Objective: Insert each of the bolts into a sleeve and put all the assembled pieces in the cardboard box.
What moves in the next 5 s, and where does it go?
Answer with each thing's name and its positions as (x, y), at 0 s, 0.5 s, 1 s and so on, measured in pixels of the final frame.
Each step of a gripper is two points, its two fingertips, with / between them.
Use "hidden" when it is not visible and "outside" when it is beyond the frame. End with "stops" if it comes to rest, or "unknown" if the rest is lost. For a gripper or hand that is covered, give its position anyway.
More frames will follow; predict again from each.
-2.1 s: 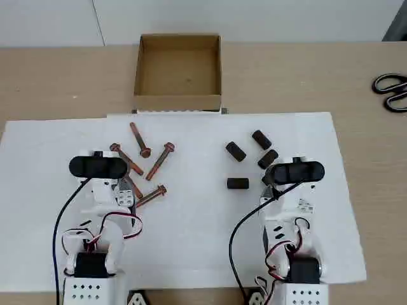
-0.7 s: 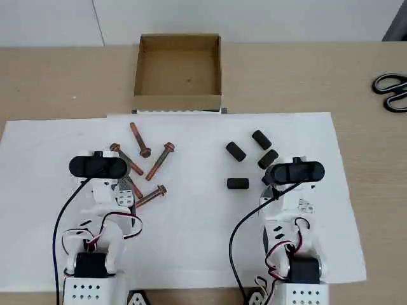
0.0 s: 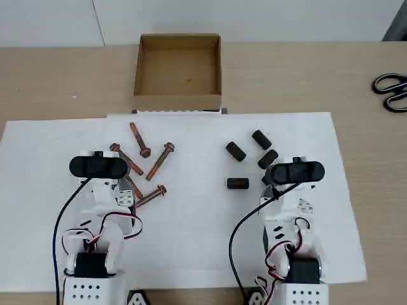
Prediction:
left gripper: (118, 168)/(123, 167) (116, 171)/(121, 170) (110, 170)/(115, 169) (94, 156)/(100, 155) (103, 155)/(111, 156) (109, 161)/(123, 163) (110, 161)/(125, 164) (110, 162)/(126, 166) (111, 164)/(127, 168) stops
right gripper: (272, 177)/(277, 176) (272, 177)/(277, 176) (276, 175)/(281, 173) (284, 163)/(290, 161) (284, 135)/(293, 133) (266, 133)/(282, 126) (255, 141)/(274, 130) (252, 144)/(270, 132) (255, 144)/(271, 134) (257, 144)/(270, 135) (257, 143)/(267, 135)

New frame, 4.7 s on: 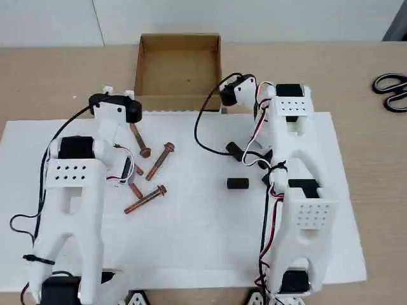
rusty flange bolt: (160, 161) (160, 161) (160, 161) (160, 161) (160, 161) (162, 160) (162, 160) (166, 160) (168, 160) (167, 147) (158, 133)
black cylindrical sleeve: hidden hidden (263, 138) (282, 144) (308, 166) (309, 168) (309, 169) (309, 169) (309, 169) hidden (314, 163)
left gripper: (112, 166)/(128, 170) (112, 166)/(128, 170) (114, 169)/(130, 173) (113, 149)/(128, 152) (155, 147)/(170, 152) (157, 147)/(172, 152) (159, 149)/(172, 154) (165, 150)/(175, 156) (168, 151)/(176, 155) (166, 132)/(175, 135) (153, 116)/(163, 116)
right gripper: (258, 144)/(270, 135) (256, 143)/(265, 135) (257, 140)/(266, 133) (275, 144)/(286, 138) (301, 165)/(313, 161) (302, 167)/(313, 163) (302, 168)/(314, 163) (302, 168)/(314, 163) (302, 168)/(314, 163) (304, 154)/(316, 150) (308, 166)/(321, 163)

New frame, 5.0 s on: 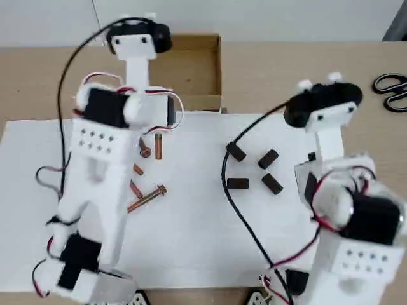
rusty flange bolt: (158, 133) (160, 140) (159, 137) (168, 147) (173, 153) (173, 154) (174, 154) (184, 168) (194, 183) (196, 185) (197, 188)
black cylindrical sleeve: (314, 163) (273, 182) hidden hidden (201, 177) (201, 177) (200, 177) hidden hidden hidden hidden
left gripper: (153, 116)/(163, 116) (145, 127)/(154, 122) (144, 122)/(153, 117) (153, 135)/(164, 129) (159, 143)/(170, 137) (160, 144)/(171, 138) (161, 145)/(172, 138) (170, 157)/(181, 152) (179, 169)/(190, 167) (176, 166)/(187, 172) (173, 164)/(184, 177)
right gripper: (308, 166)/(321, 163) (267, 185)/(280, 180) (217, 181)/(228, 174) (205, 181)/(215, 174) (197, 182)/(207, 174) (197, 181)/(206, 174) (197, 181)/(206, 174) (196, 186)/(205, 178) (195, 191)/(204, 183) stops

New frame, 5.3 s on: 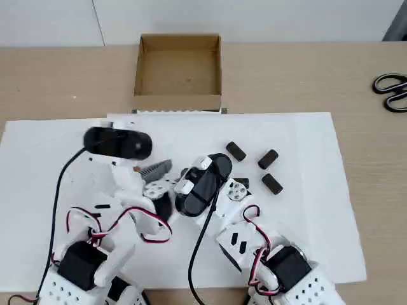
rusty flange bolt: (198, 189) (198, 189) hidden (226, 75) (217, 69) (207, 62) (210, 65) stops
left gripper: (171, 162)/(182, 180) (144, 153)/(150, 153) (119, 161)/(125, 160) (126, 174)/(131, 175) (126, 174)/(131, 175) (126, 175)/(131, 175) (126, 175)/(131, 175) (126, 175)/(131, 175) (126, 175)/(131, 175) (124, 173)/(129, 174) (122, 172)/(127, 172)
right gripper: (195, 195)/(205, 187) (207, 182)/(217, 175) (226, 132)/(237, 127) (223, 85)/(233, 80) (214, 79)/(226, 74) (205, 74)/(218, 68) (207, 78)/(221, 73) (216, 90)/(230, 86) (221, 136)/(238, 127) (225, 148)/(241, 139) (227, 153)/(242, 144)

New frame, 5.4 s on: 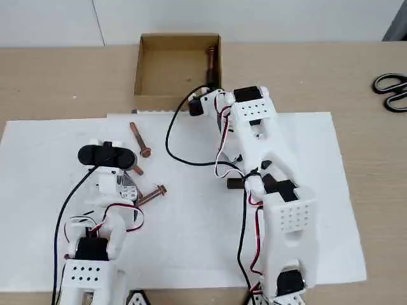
left gripper: (120, 170)/(125, 170) (120, 170)/(125, 170) (120, 170)/(125, 170) (125, 171)/(132, 174) (129, 172)/(138, 178) (135, 177)/(146, 186) (144, 189)/(154, 198) (145, 190)/(154, 200) (148, 192)/(155, 201) stops
right gripper: (230, 156)/(243, 147) (231, 156)/(241, 149) (228, 142)/(238, 135) (251, 158)/(262, 152) (273, 174)/(285, 169) (291, 187)/(303, 182) (291, 186)/(303, 182) (291, 186)/(303, 182) (291, 188)/(303, 184) (291, 191)/(303, 187) (293, 186)/(305, 182)

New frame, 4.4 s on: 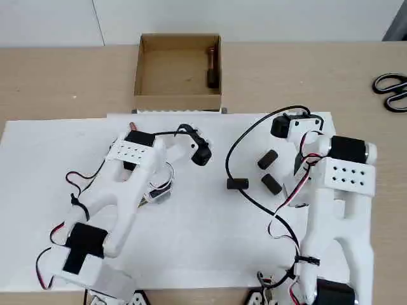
rusty flange bolt: (146, 200) (145, 200) (138, 197) (141, 169) (153, 165) (167, 169) (175, 171) (182, 175) (185, 175) (188, 181) (192, 186)
black cylindrical sleeve: hidden hidden (305, 176) (306, 183) (268, 189) (221, 194) (201, 193) (199, 194) (193, 198) hidden hidden
left gripper: (149, 193)/(155, 200) (148, 193)/(153, 199) (142, 187)/(148, 193) (138, 155)/(149, 158) (145, 153)/(158, 152) (153, 159)/(167, 155) (158, 163)/(173, 157) (166, 165)/(180, 160) (168, 165)/(182, 160) (172, 170)/(186, 166) (176, 175)/(190, 171)
right gripper: (290, 192)/(302, 187) (293, 187)/(305, 183) (298, 182)/(310, 179) (299, 189)/(312, 187) (263, 195)/(275, 191) (217, 199)/(227, 193) (198, 199)/(207, 192) (196, 200)/(206, 192) (191, 204)/(201, 196) (193, 203)/(203, 195) (195, 201)/(205, 194)

